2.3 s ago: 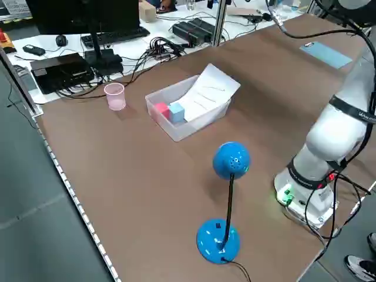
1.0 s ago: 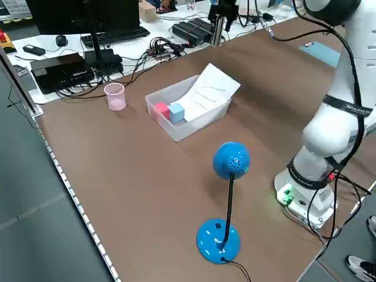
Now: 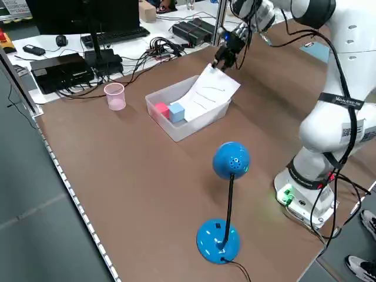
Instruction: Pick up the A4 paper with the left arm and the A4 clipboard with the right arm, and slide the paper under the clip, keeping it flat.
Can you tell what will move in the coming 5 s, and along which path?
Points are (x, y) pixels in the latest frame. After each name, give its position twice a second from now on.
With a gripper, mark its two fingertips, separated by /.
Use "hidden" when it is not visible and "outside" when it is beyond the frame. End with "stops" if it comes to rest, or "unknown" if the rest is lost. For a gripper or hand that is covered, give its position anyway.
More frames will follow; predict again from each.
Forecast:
white paper sheet: (206, 94) (206, 94) (206, 94) (206, 94) (206, 94) (206, 83) (206, 73) (211, 63) (217, 57) (222, 50) (222, 45)
light blue clipboard: (326, 55) (326, 55) (326, 55) (326, 55) (326, 55) (326, 55) (326, 55) (325, 55) (325, 55) (325, 55) (325, 45)
robot's left gripper: (220, 73)/(213, 68) (218, 80)/(213, 77) (217, 84)/(213, 81) (216, 84)/(213, 82) (215, 83)/(214, 83) (214, 76)/(214, 75) (212, 57)/(212, 56) (214, 45)/(214, 45) (219, 37)/(219, 37) (221, 31)/(221, 31) (223, 23)/(223, 23)
robot's right gripper: outside (324, 26)/(312, 22) (317, 36)/(306, 32) (314, 43)/(304, 38) (315, 44)/(304, 40) (312, 45)/(303, 41) (312, 46)/(303, 42) (311, 46)/(304, 43) (309, 45)/(305, 43) stops

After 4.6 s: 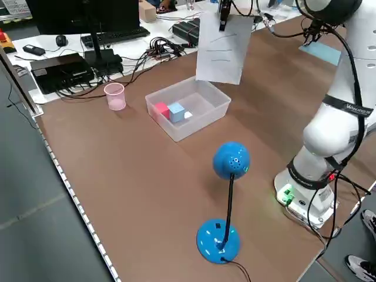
white paper sheet: (223, 48) (222, 44) (221, 39) (221, 38) (219, 36) (219, 35) (222, 33) (225, 31) (228, 32) (231, 32) (234, 32)
light blue clipboard: (325, 55) (325, 43) (324, 31) (316, 24) (306, 28) (296, 40) (286, 56) (276, 71) (273, 77) (271, 81) (270, 83)
robot's left gripper: (222, 30)/(222, 30) (222, 23)/(222, 23) (220, 21)/(221, 21) (220, 20)/(221, 20) (216, 19)/(216, 19) (218, 16)/(218, 16) (219, 14)/(219, 14) (224, 14)/(224, 14) (233, 14)/(233, 14) (233, 15)/(233, 15) (237, 16)/(237, 16)
robot's right gripper: (309, 45)/(305, 43) (308, 41)/(307, 40) (305, 32)/(305, 32) (293, 23)/(292, 22) (280, 27)/(280, 26) (270, 42)/(269, 42) (258, 58)/(258, 57) (253, 61)/(253, 61) (251, 66)/(251, 65) (250, 67)/(250, 67) (252, 70)/(248, 62)

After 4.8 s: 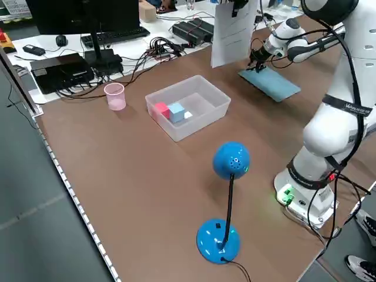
white paper sheet: (233, 32) (234, 33) (235, 33) (236, 33) (244, 30) (252, 29) (260, 40) (268, 51) (277, 60) (279, 64) (279, 67)
robot's left gripper: (234, 15)/(234, 15) (238, 16)/(238, 16) (237, 16)/(237, 16) (237, 16)/(238, 16) (238, 13)/(239, 13) (254, 10)/(255, 10) (271, 26)/(271, 26) (275, 36)/(275, 36) (282, 50)/(282, 50) (287, 63)/(287, 63) (288, 66)/(288, 66)
robot's right gripper: (251, 69)/(249, 65) (254, 70)/(248, 58) (254, 70)/(248, 59) (260, 66)/(251, 56) (271, 44)/(259, 37) (293, 12)/(279, 9) outside outside outside stops

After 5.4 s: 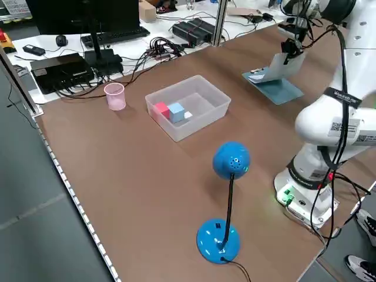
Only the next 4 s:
white paper sheet: (280, 69) (277, 68) (275, 68) (275, 72) (276, 80) (276, 86) stops
robot's left gripper: (284, 64)/(284, 64) (282, 60)/(282, 60) (282, 62)/(282, 63) (281, 62)/(281, 63) (278, 59)/(284, 64) (278, 44)/(289, 53) (269, 23)/(277, 33) (262, 11)/(265, 19) (249, 5)/(242, 11)

